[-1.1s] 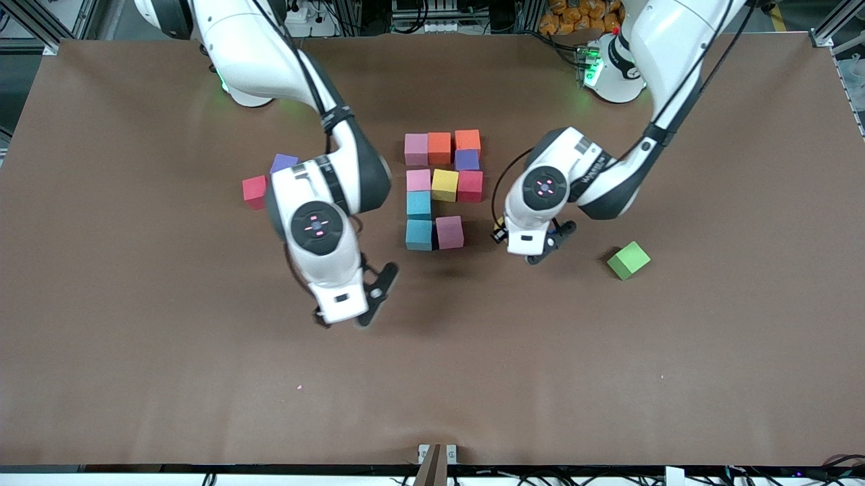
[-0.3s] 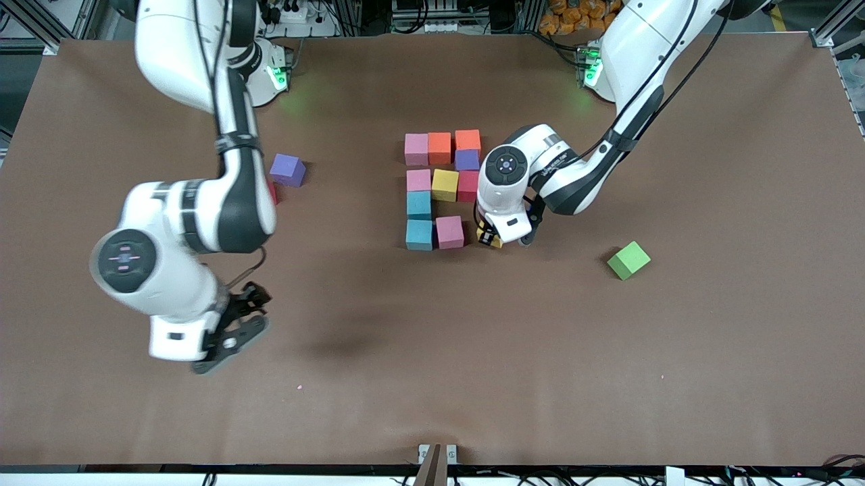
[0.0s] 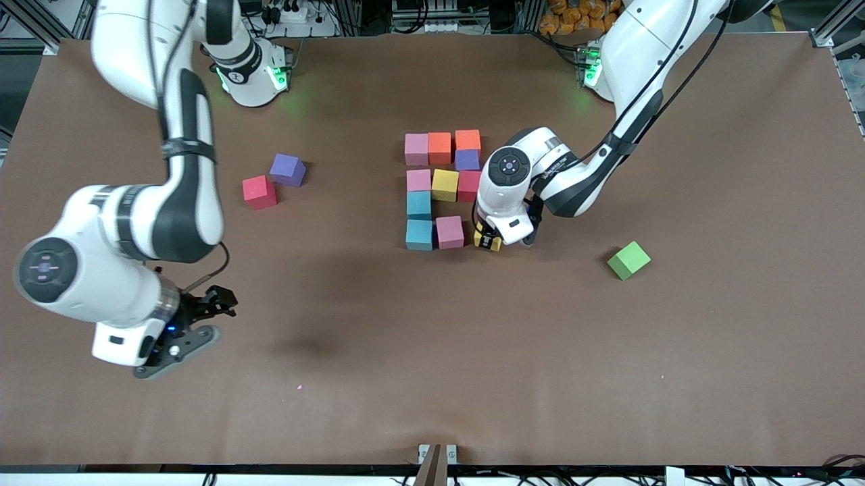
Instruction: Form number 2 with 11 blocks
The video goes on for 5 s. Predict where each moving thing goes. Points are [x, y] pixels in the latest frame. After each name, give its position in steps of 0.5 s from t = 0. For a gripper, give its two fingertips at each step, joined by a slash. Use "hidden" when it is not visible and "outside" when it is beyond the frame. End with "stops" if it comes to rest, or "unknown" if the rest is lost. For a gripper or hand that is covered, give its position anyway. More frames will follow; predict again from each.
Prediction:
robot's left gripper: [485, 243]/[491, 223] [482, 244]/[486, 223] [479, 244]/[483, 224] [470, 246]/[473, 225] [469, 246]/[472, 226] [468, 247]/[470, 226] [468, 250]/[470, 223] [464, 256]/[467, 223] [450, 256]/[459, 222] [466, 263]/[490, 232] [511, 262]/[547, 237]
robot's right gripper: [188, 338]/[231, 313] [162, 312]/[205, 289] [143, 257]/[185, 235] [115, 228]/[161, 210] [62, 209]/[117, 198] [56, 199]/[112, 193] [28, 185]/[90, 178] [43, 190]/[101, 185] [48, 190]/[105, 185] [56, 200]/[111, 195] [45, 203]/[103, 198]

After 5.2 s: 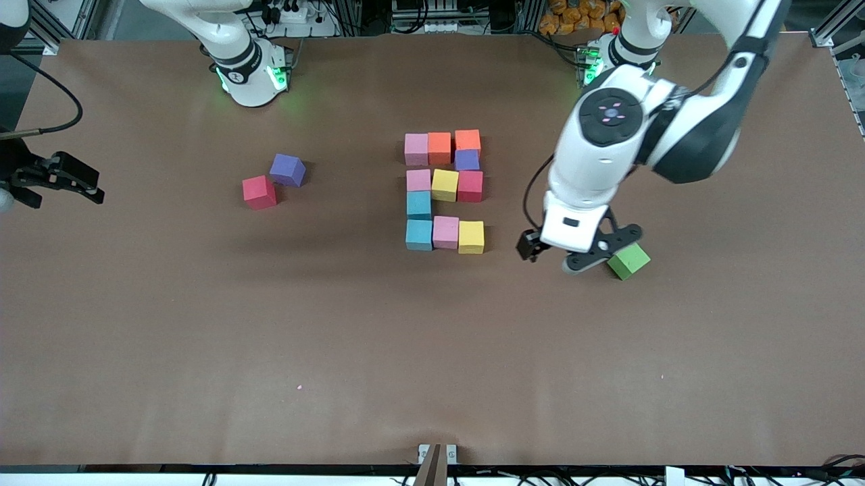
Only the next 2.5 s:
robot's left gripper: [533, 259]/[573, 238] [588, 242]/[637, 230] [637, 221]/[690, 218] [683, 192]/[739, 192] [706, 167]/[763, 168] [710, 161]/[767, 163]
robot's right gripper: [44, 203]/[101, 199] [41, 204]/[99, 200] [35, 203]/[93, 200] [34, 203]/[92, 200] [24, 202]/[82, 200] [26, 202]/[84, 200]

